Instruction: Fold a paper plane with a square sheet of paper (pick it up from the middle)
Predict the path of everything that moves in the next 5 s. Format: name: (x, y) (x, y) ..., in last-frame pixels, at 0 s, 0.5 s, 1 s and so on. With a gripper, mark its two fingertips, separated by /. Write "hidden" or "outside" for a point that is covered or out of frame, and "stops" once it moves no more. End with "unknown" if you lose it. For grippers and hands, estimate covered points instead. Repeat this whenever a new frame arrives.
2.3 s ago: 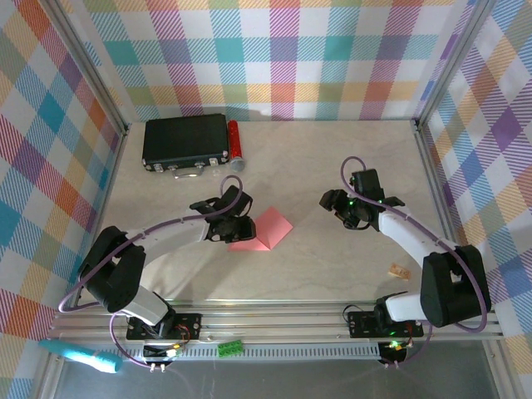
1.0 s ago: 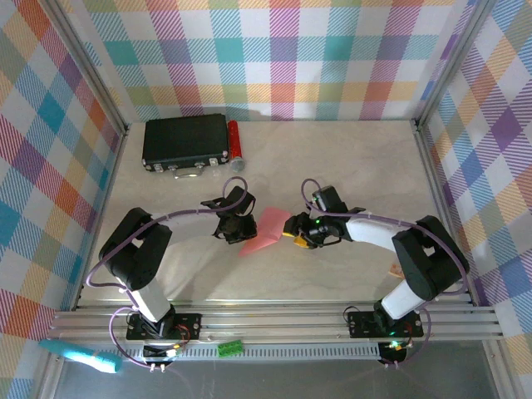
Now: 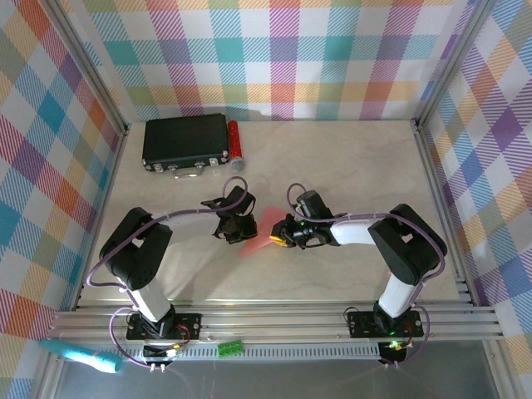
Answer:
pink paper: (266, 230) (270, 228) (277, 224) (283, 220) (287, 219) (289, 220) (290, 221) (290, 221) (291, 223) (291, 224) (286, 223)
robot's left gripper: (249, 234)/(252, 234) (245, 225)/(253, 224) (253, 229)/(267, 232) (264, 232)/(275, 243) (272, 229)/(282, 242) (275, 233)/(282, 243) (276, 232)/(282, 241) (277, 233)/(282, 240) (279, 236)/(282, 240) (280, 239)/(282, 241) (279, 235)/(280, 236)
robot's right gripper: (270, 237)/(273, 239) (274, 235)/(275, 235) (285, 230)/(286, 231) (291, 227)/(292, 227) (292, 226)/(292, 227) (292, 225)/(292, 226) (292, 225)/(293, 226) (292, 227)/(292, 228) (292, 226)/(294, 230) (304, 217)/(311, 228) (307, 218)/(318, 230)

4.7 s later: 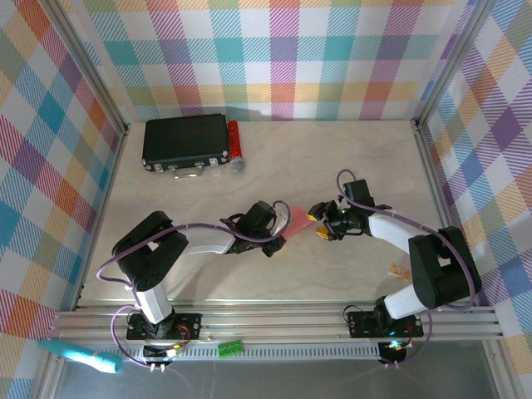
pink paper: (292, 224) (286, 223) (285, 223) (282, 224) (282, 225) stops
robot's left gripper: (280, 238)/(282, 240) (280, 238)/(281, 238) (280, 234)/(280, 235) (279, 234)/(279, 234) (278, 234)/(278, 234) (277, 235)/(280, 234) (269, 238)/(274, 237) (266, 241)/(270, 240) stops
robot's right gripper: (308, 217)/(316, 230) (307, 220)/(319, 230) (295, 222)/(310, 229) (287, 220)/(303, 225) (284, 221)/(301, 224) (283, 222)/(302, 225) (283, 222)/(302, 225) (283, 222)/(302, 225) (283, 221)/(301, 224) (280, 224)/(293, 227) (270, 220)/(275, 222)

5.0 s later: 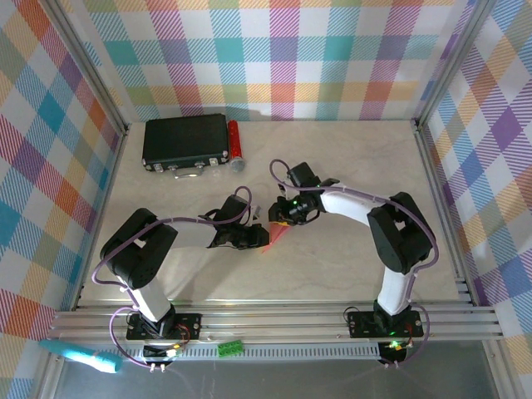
robot's left gripper: (266, 242)/(269, 241) (266, 242)/(269, 241) (266, 242)/(269, 242) (266, 242)/(269, 242) (264, 242)/(267, 241) (264, 227)/(269, 226) (280, 238)/(280, 237) (283, 239)/(283, 239) (282, 240)/(282, 240) (283, 239)/(283, 239) (279, 242)/(280, 242)
robot's right gripper: (270, 220)/(275, 222) (273, 219)/(278, 220) (277, 223)/(281, 224) (278, 226)/(282, 227) (280, 227)/(283, 228) stops

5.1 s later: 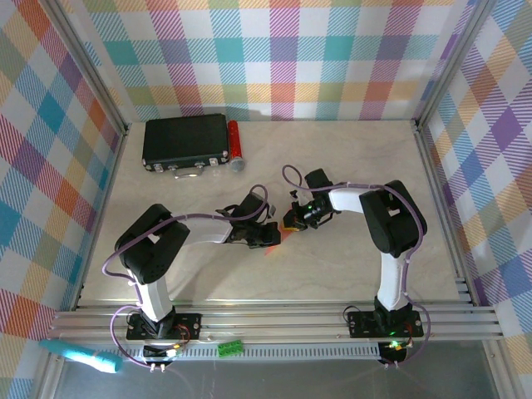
robot's left gripper: (279, 242)/(279, 242) (279, 243)/(279, 243) (273, 248)/(273, 248) (266, 251)/(269, 251) (264, 250)/(270, 251) (265, 252)/(267, 252) (265, 252)/(267, 252) (265, 252)/(267, 252) (265, 252)/(267, 252) (271, 244)/(271, 244) (280, 243)/(280, 243)

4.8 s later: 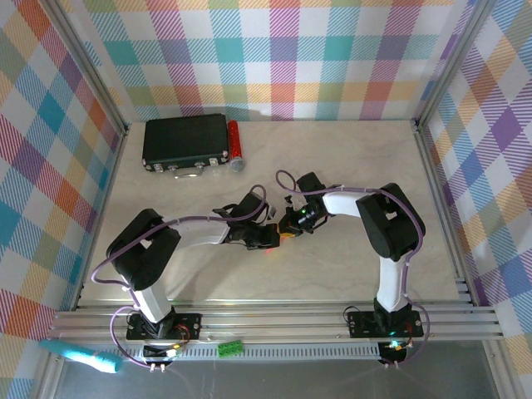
robot's left gripper: (279, 244)/(279, 244) (279, 244)/(279, 244) (275, 249)/(275, 249) (256, 263)/(256, 263) (273, 243)/(273, 243) (273, 245)/(273, 245) (273, 246)/(273, 246) (272, 246)/(273, 246) (285, 228)/(285, 228) (282, 233)/(282, 233) (282, 233)/(282, 233)
robot's right gripper: (279, 235)/(279, 235) (279, 235)/(279, 235) (279, 236)/(280, 237) (279, 237)/(279, 237) (277, 238)/(278, 238) (279, 234)/(281, 235) (291, 223)/(293, 223) (293, 224)/(294, 224) (293, 224)/(294, 224) (293, 224)/(294, 224) (289, 233)/(290, 234)

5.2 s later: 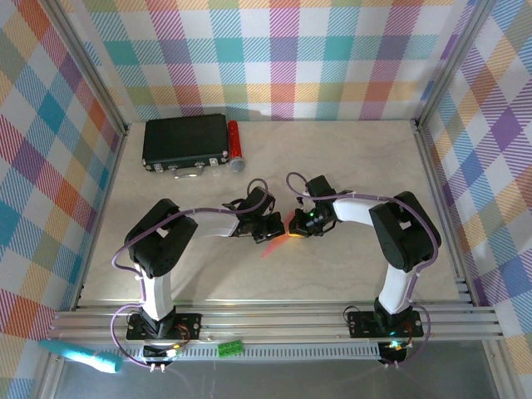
robot's left gripper: (282, 233)/(282, 233) (282, 233)/(282, 233) (282, 234)/(282, 234) (286, 235)/(286, 235) (283, 240)/(283, 240) (282, 240)/(282, 240) (282, 240)/(283, 239) (258, 221)/(273, 214) (209, 230)/(232, 220) (205, 232)/(229, 224) (204, 234)/(229, 226)
robot's right gripper: (290, 233)/(290, 233) (291, 227)/(291, 227) (290, 229)/(290, 229) (290, 229)/(290, 229) (290, 228)/(291, 228) (300, 218)/(300, 219) (314, 207)/(314, 207) (305, 213)/(314, 217) (287, 222)/(303, 227) (278, 226)/(297, 231) (283, 231)/(300, 236)

